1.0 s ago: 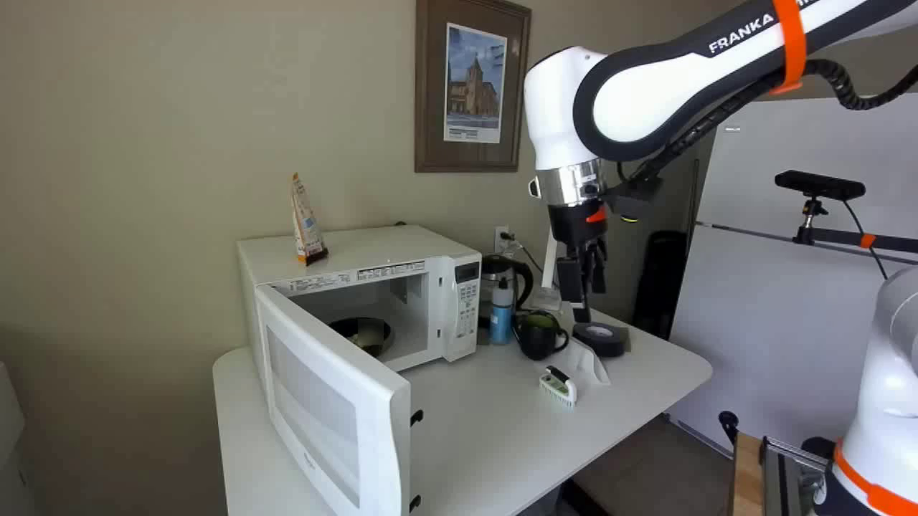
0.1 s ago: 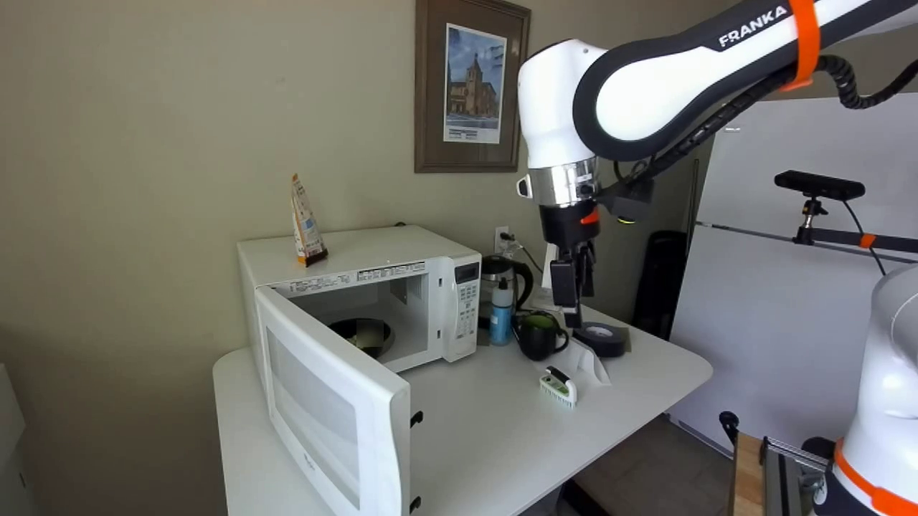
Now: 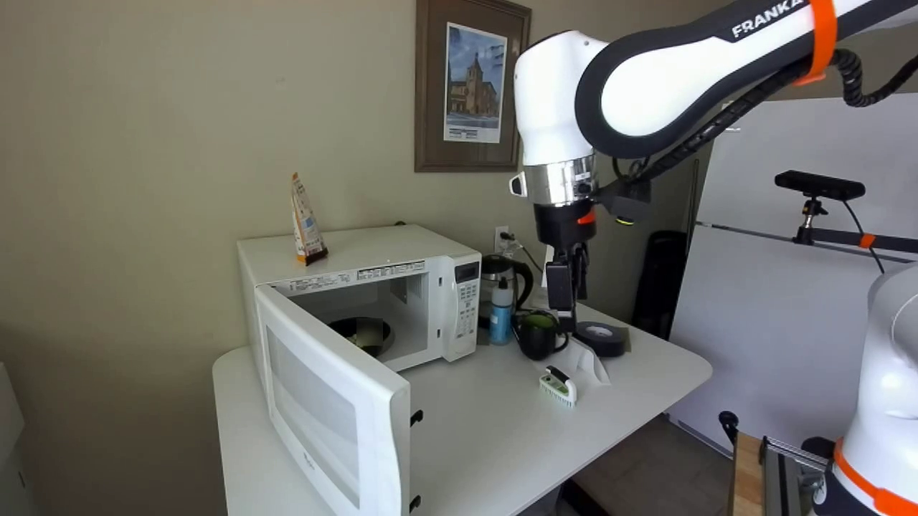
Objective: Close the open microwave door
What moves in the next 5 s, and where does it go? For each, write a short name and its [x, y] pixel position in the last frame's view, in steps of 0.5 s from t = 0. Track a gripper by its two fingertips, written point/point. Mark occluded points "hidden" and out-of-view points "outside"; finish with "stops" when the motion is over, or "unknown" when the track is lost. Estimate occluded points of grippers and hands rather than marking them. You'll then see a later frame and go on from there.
white microwave door: [330, 407] [330, 407] [330, 407] [330, 407] [330, 407] [330, 407] [335, 404] [354, 391] [368, 369] [370, 351] [364, 343]
gripper: [580, 299]/[570, 330] [483, 342]/[479, 384] [399, 394]/[396, 405] [382, 419]/[381, 420] [365, 410]/[365, 410] [360, 407]/[360, 408] [364, 387]/[363, 387] [384, 356]/[384, 357] [421, 334]/[421, 334] [450, 312]/[450, 312] [452, 295]/[452, 295]

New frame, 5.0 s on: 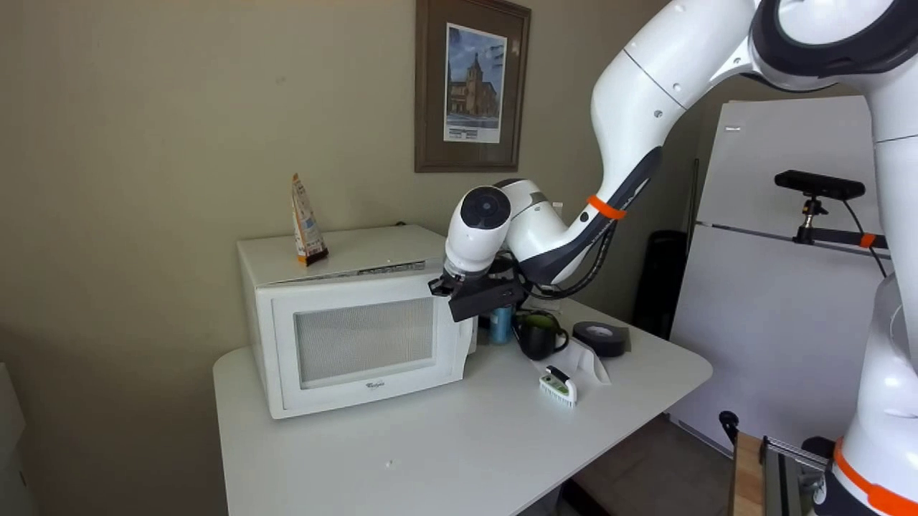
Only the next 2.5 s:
gripper: [452, 295]/[452, 295] [442, 290]/[442, 290] [441, 298]/[441, 298] [463, 327]/[460, 329] [481, 273]/[457, 282] [494, 218]/[459, 220]

